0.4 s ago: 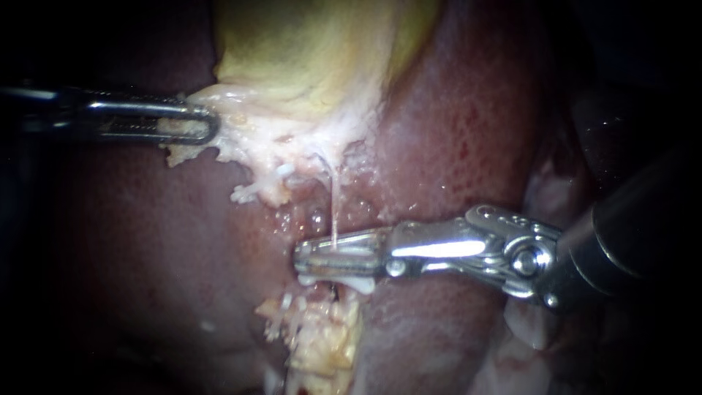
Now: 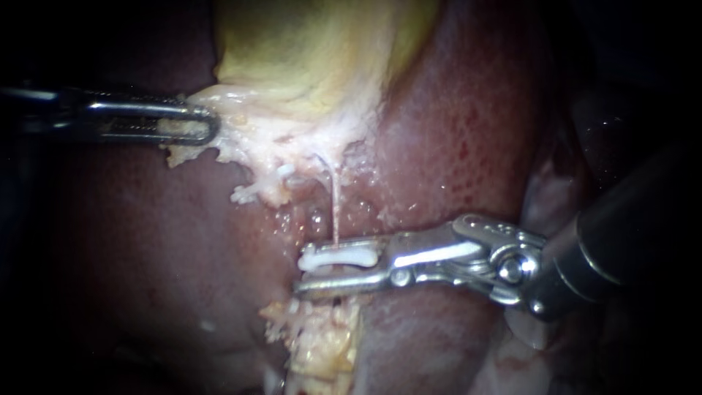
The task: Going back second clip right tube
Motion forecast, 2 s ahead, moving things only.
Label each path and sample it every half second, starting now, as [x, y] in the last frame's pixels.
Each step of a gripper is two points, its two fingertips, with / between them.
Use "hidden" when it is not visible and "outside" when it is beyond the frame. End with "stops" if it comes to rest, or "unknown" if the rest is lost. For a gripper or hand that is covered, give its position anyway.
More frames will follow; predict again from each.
white surgical clip: [338, 259] [341, 245] [340, 242] stops
white surgical clip: [338, 279] [339, 266] stops
right gripper: [303, 250]/[296, 291] [308, 238]/[301, 285] [342, 223]/[337, 276] [376, 207]/[373, 267] [410, 192]/[409, 258]

